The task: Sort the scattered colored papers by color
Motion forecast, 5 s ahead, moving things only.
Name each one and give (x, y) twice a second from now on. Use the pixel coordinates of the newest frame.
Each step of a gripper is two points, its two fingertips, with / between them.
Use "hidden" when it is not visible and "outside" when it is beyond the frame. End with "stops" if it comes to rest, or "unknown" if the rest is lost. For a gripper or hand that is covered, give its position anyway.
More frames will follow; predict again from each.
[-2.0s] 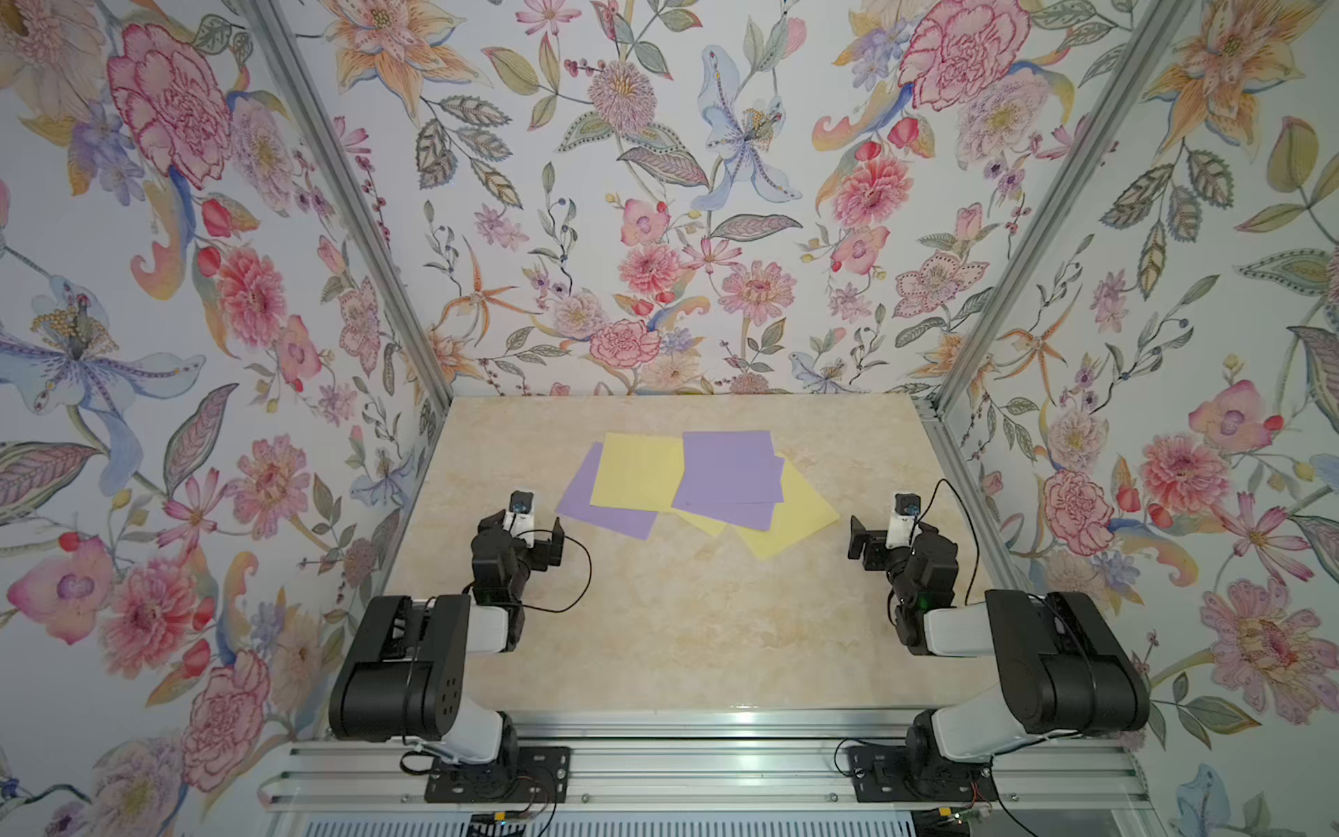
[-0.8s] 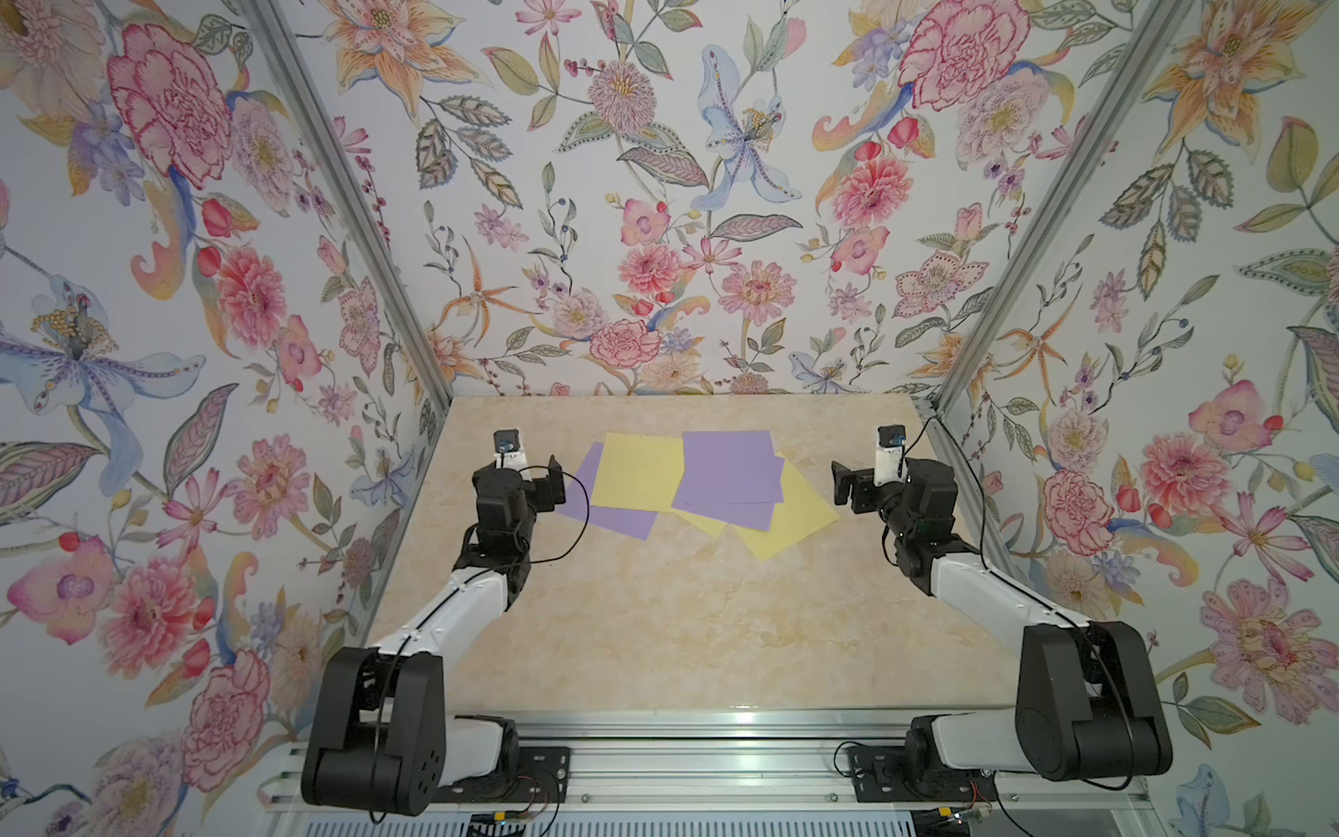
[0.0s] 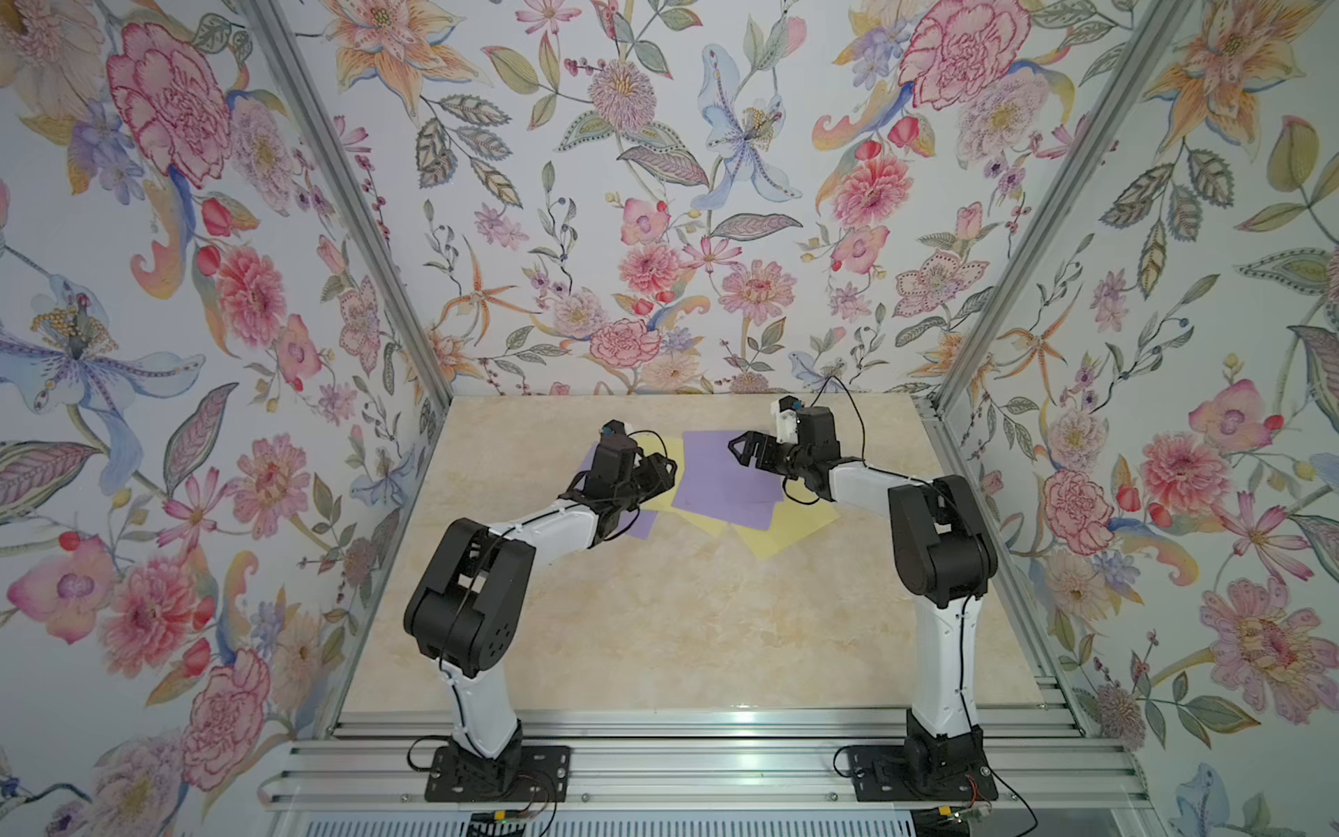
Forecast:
purple paper sheet: (730, 467) (730, 467) (730, 467) (730, 467) (730, 462) (727, 462) (723, 462) (722, 462) (712, 461) (675, 455) (634, 519)
robot's left gripper: (657, 476)/(676, 466) (672, 491)/(690, 478) (682, 501)/(700, 488) (687, 504)/(705, 491) (692, 496)/(709, 482) (695, 494)/(701, 489) (689, 493)/(700, 486) (691, 477)/(691, 477) (690, 471)/(690, 471) (663, 447)/(663, 447) (600, 542)/(600, 542)
robot's right gripper: (730, 445)/(763, 454) (729, 452)/(761, 464) (728, 450)/(760, 463) (728, 450)/(760, 463) (725, 450)/(757, 463) (723, 451)/(755, 463) (723, 451)/(755, 463) (721, 452)/(753, 464) (719, 455)/(753, 466) (735, 414)/(774, 420) (702, 479)/(740, 482)

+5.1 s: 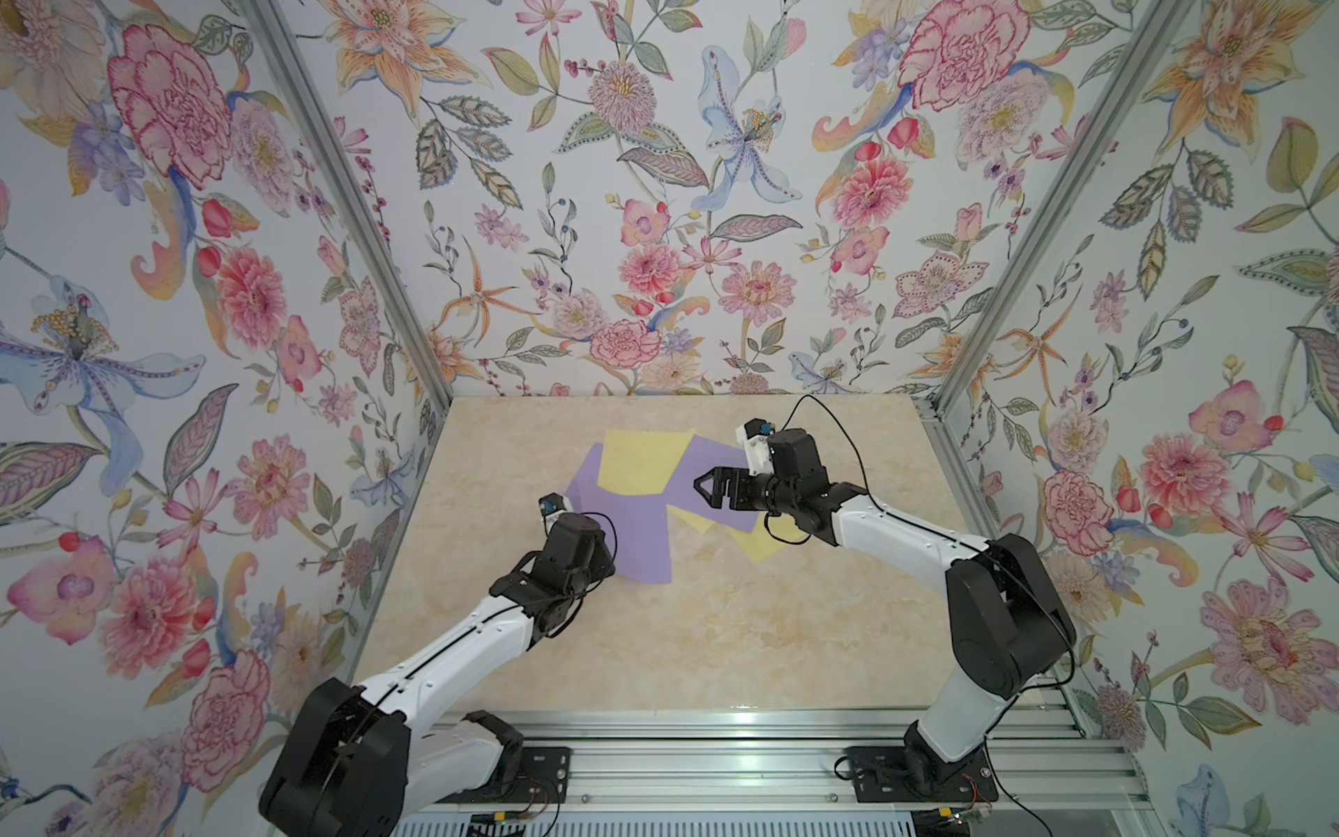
purple paper sheet: (626, 536) (630, 575) (625, 602) (614, 613) stops
robot's left gripper: (595, 548)/(595, 548) (586, 600)/(586, 600) (576, 626)/(576, 626) (561, 638)/(562, 638) (561, 640)/(561, 639) (552, 640)/(574, 627) (535, 588)/(565, 576) (572, 504)/(598, 499) (637, 467)/(658, 463) (647, 476)/(667, 471) (658, 489)/(678, 484)
robot's right gripper: (695, 484)/(733, 486) (675, 515)/(711, 516) (632, 559)/(669, 556) (630, 572)/(669, 568) (616, 580)/(654, 575) (615, 580)/(653, 575) (615, 580)/(654, 574) (668, 487)/(709, 484) (720, 454)/(757, 460) (721, 468)/(756, 475) (721, 467)/(757, 475)

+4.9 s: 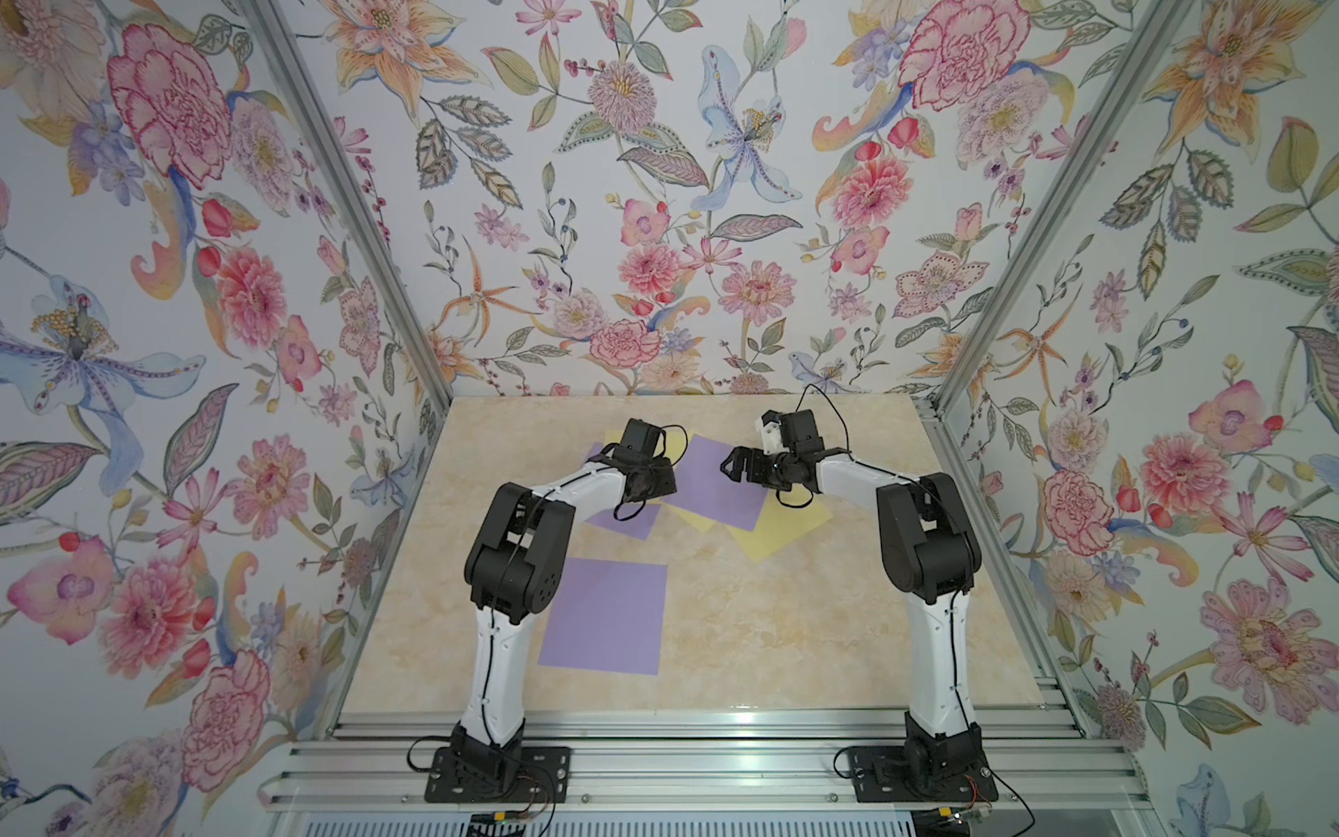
robot's left gripper: (655, 485)/(675, 480) (658, 497)/(678, 493) (661, 497)/(681, 491) (669, 494)/(688, 487) (682, 482)/(700, 474) (686, 477)/(702, 467) (688, 476)/(710, 458) (693, 448)/(714, 436) (689, 457)/(708, 447) (689, 464)/(703, 461) (694, 463)/(698, 463)

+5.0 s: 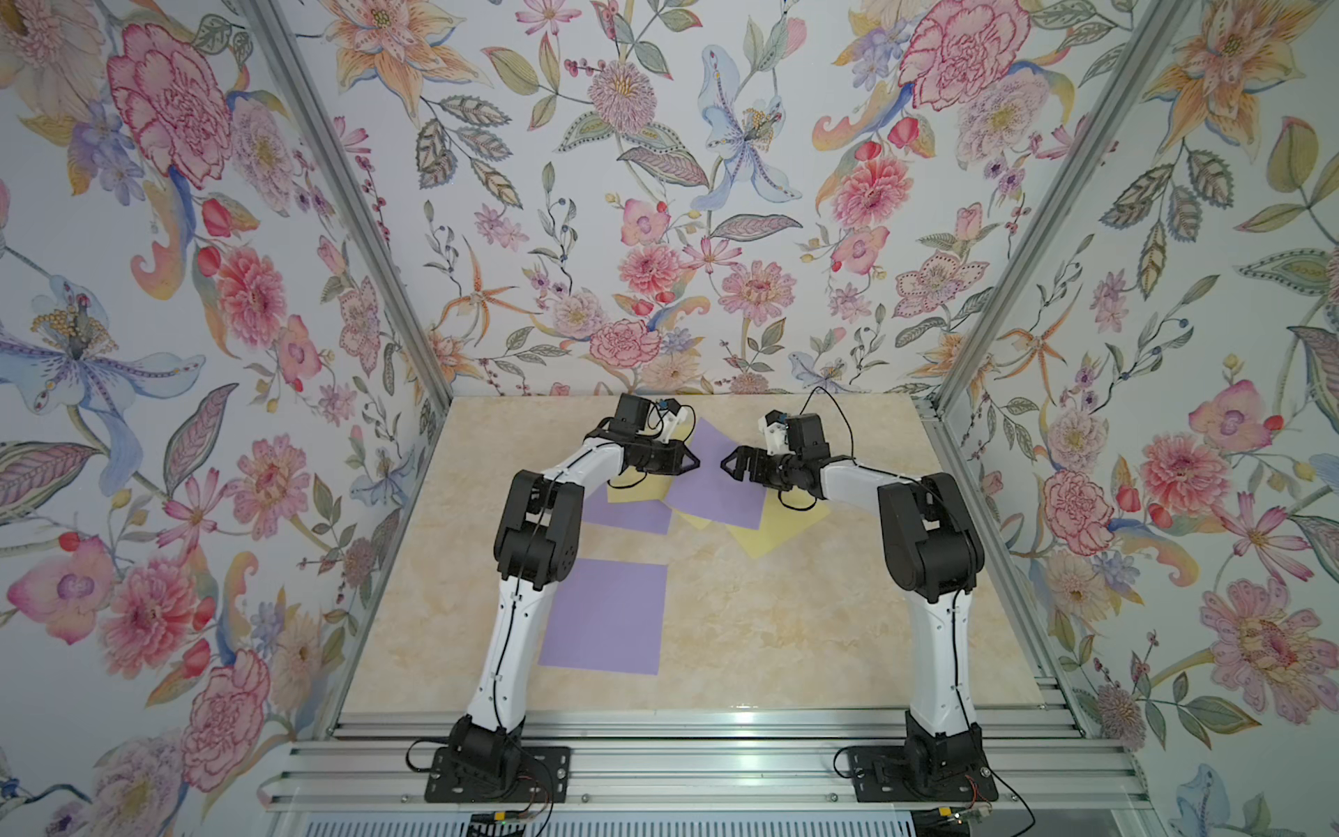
purple paper sheet: (718, 475) (703, 450) (671, 448) (667, 593) (652, 607) (636, 618) (623, 620) (618, 618) (613, 615) stops
robot's left gripper: (694, 463)/(698, 463) (693, 464)/(693, 464) (664, 437)/(665, 437) (644, 576)/(644, 576) (626, 592)/(626, 592) (604, 604)/(604, 604) (591, 602)/(592, 602) (587, 600)/(588, 600) stops
robot's right gripper: (721, 465)/(754, 473) (719, 450)/(755, 454) (735, 465)/(773, 466) (691, 520)/(728, 520) (667, 544)/(705, 542) (656, 558)/(694, 554) (645, 566)/(683, 562) (640, 567)/(677, 563) (636, 571)/(672, 567) stops

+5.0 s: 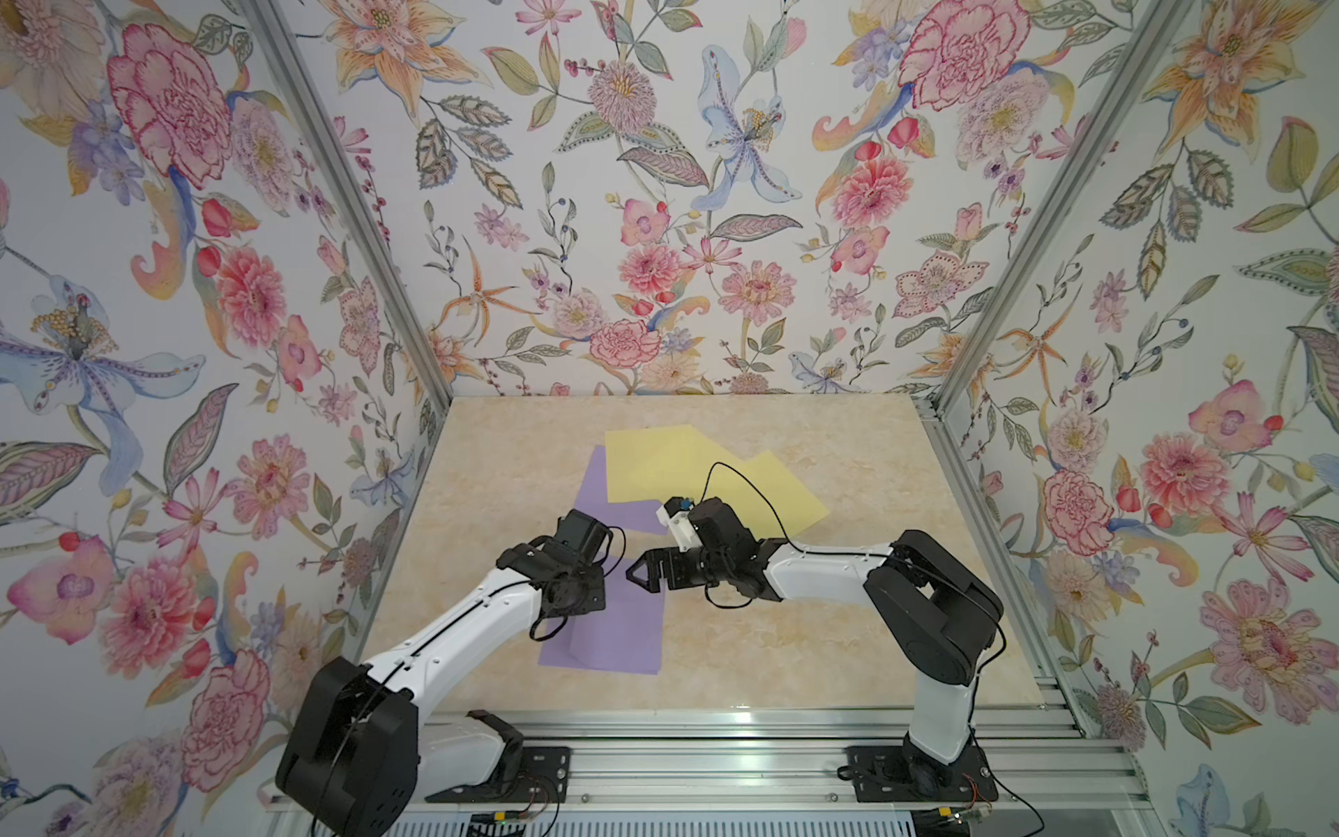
robot's left gripper: (582, 598)/(582, 598) (585, 590)/(585, 590) (587, 589)/(587, 589) (589, 597)/(589, 597) (588, 594)/(589, 594) (588, 590)/(588, 590) (590, 588)/(591, 588) (590, 588)/(591, 588) (531, 527)/(587, 528) (558, 517)/(597, 507) (561, 523)/(597, 509)
robot's right gripper: (627, 574)/(663, 570) (625, 575)/(660, 570) (625, 575)/(660, 570) (622, 579)/(658, 573) (621, 579)/(657, 573) (621, 579)/(657, 574) (620, 578)/(656, 573) (619, 581)/(655, 576) (619, 580)/(656, 575) (629, 484)/(664, 484) (636, 482)/(668, 486)

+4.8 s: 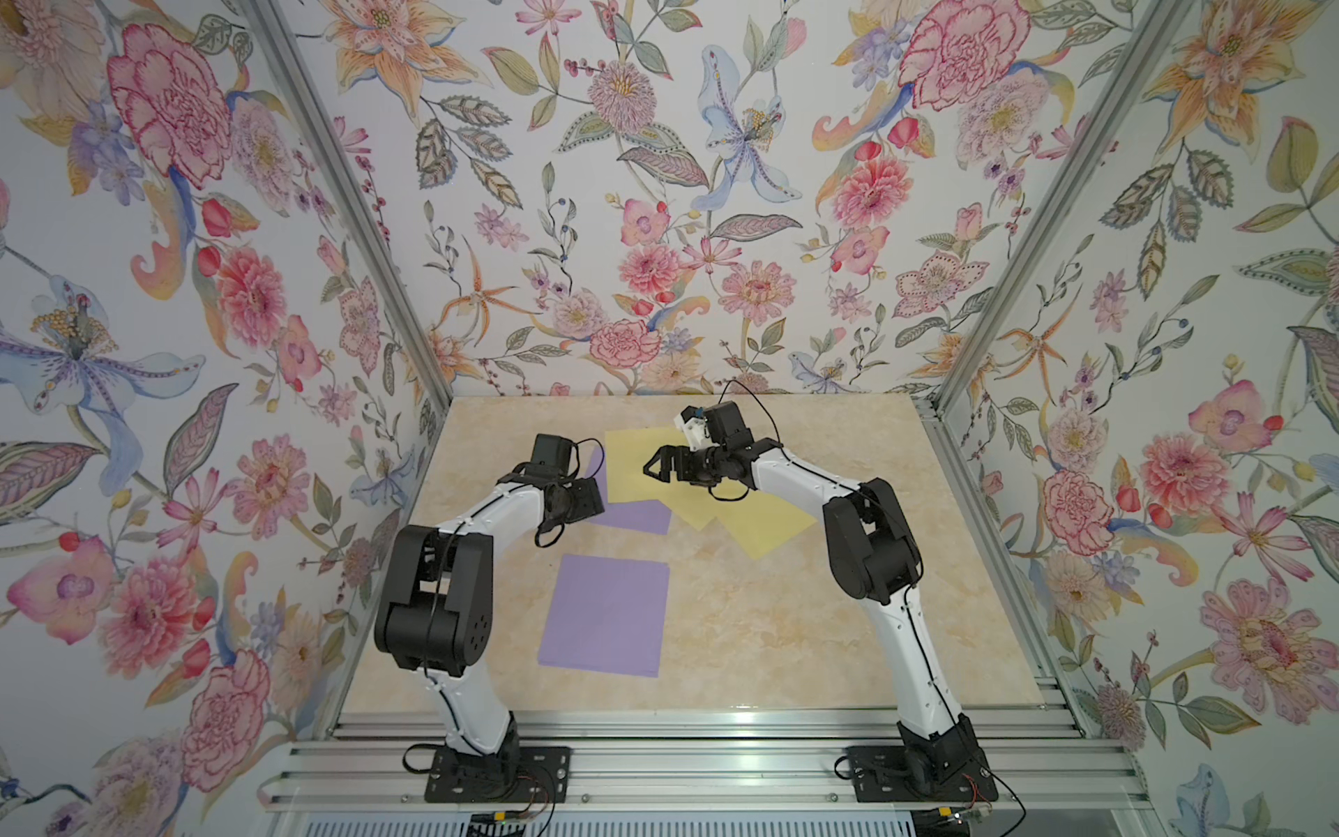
purple paper sheet: (626, 488) (626, 488) (626, 488) (626, 488) (627, 488) (628, 489) (628, 493) (628, 496) (628, 498) (629, 498) (644, 462)
robot's left gripper: (561, 515)/(598, 502) (564, 524)/(598, 510) (566, 521)/(599, 506) (572, 511)/(600, 493) (587, 500)/(609, 479) (609, 506)/(628, 481) (607, 523)/(619, 493) (611, 511)/(619, 492) (604, 525)/(609, 513) (605, 521)/(605, 521) (626, 449)/(626, 449)
robot's right gripper: (643, 469)/(676, 474) (628, 483)/(659, 489) (627, 483)/(659, 489) (627, 484)/(658, 489) (627, 485)/(657, 490) (628, 488)/(657, 493) (629, 490)/(658, 494) (629, 492)/(658, 497) (629, 493)/(658, 498) (629, 493)/(658, 498) (657, 444)/(693, 445)

